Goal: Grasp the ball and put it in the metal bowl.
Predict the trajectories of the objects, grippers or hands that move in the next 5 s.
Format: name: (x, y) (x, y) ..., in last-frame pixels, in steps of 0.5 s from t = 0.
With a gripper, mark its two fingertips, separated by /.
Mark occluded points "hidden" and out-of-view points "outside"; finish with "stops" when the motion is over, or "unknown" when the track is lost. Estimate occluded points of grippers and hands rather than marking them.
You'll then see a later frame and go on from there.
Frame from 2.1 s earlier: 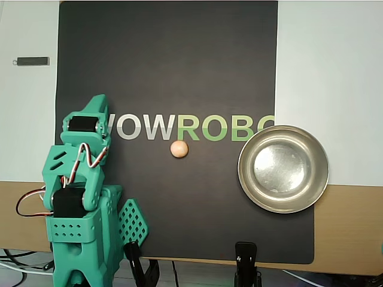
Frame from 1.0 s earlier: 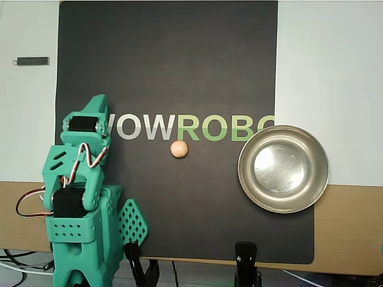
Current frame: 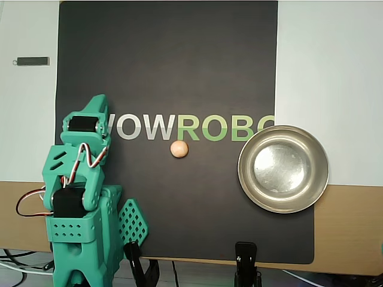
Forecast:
green gripper: (104, 96)/(99, 96) (104, 96)/(99, 96) (103, 100)/(98, 100) (102, 110)/(97, 110) (101, 121)/(96, 120) (101, 120)/(96, 119) (103, 104)/(98, 102) (113, 107)/(109, 104) (124, 110)/(120, 106) (127, 118)/(123, 114) (131, 126)/(127, 121)

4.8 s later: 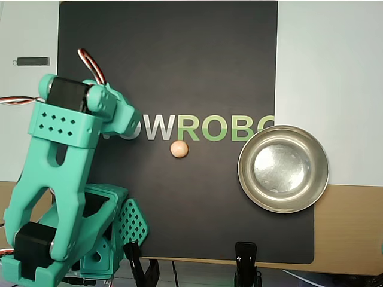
green gripper: (129, 123)/(125, 119) (134, 131)/(130, 126) (144, 143)/(140, 139) (158, 150)/(154, 146) (164, 153)/(160, 149) (172, 153)/(167, 149) (173, 154)/(169, 150) (171, 155)/(167, 150) (174, 154)/(169, 147) (177, 152)/(171, 143) (179, 151)/(172, 139)

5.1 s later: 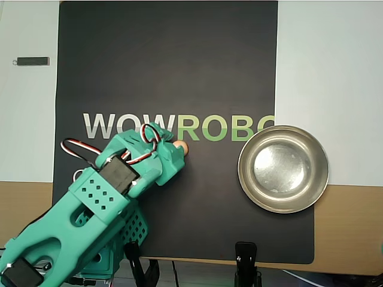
green gripper: (179, 151)/(171, 137) (179, 151)/(170, 135) (179, 151)/(170, 135) (180, 154)/(171, 139) (180, 155)/(170, 139) (180, 157)/(168, 139) (180, 157)/(167, 138) stops

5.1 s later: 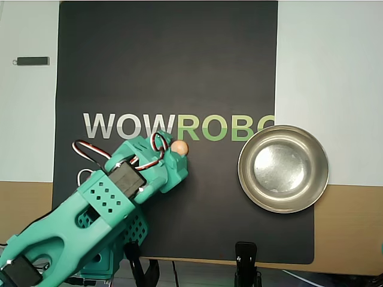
green gripper: (184, 157)/(170, 137) (183, 158)/(169, 138) (183, 158)/(169, 139) (184, 157)/(170, 138) (185, 156)/(171, 138) (186, 155)/(172, 137) (187, 154)/(173, 137) (186, 155)/(174, 139) (186, 156)/(174, 141) (186, 156)/(175, 143) (180, 159)/(170, 146)

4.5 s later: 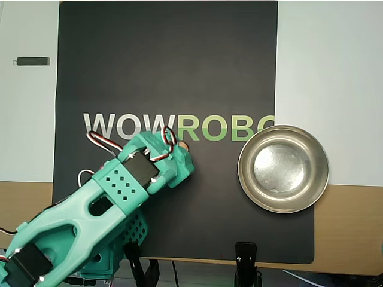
peach ball: (180, 149) (175, 153) (172, 155) (173, 154) (178, 150) (191, 144) hidden hidden hidden hidden hidden
green gripper: (186, 156)/(175, 143) (180, 159)/(170, 146) (177, 161)/(166, 148) (178, 160)/(167, 147) (183, 156)/(172, 143) (197, 151)/(186, 137) (225, 152)/(216, 137) (257, 161)/(251, 145) (283, 172)/(279, 155) (292, 176)/(288, 159) (290, 177)/(285, 160)

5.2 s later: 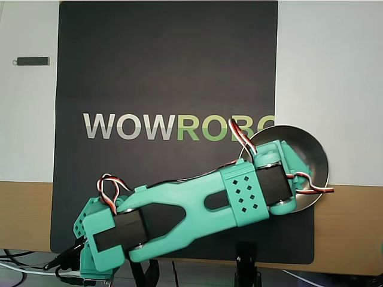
green gripper: (290, 177)/(285, 160) (288, 176)/(284, 160) (288, 176)/(284, 158) (289, 177)/(285, 157) (289, 178)/(285, 156) (285, 171)/(281, 148) (276, 153)/(270, 131) (241, 127)/(230, 106) (184, 98)/(168, 82) (127, 85)/(108, 74) (101, 90)/(83, 84)

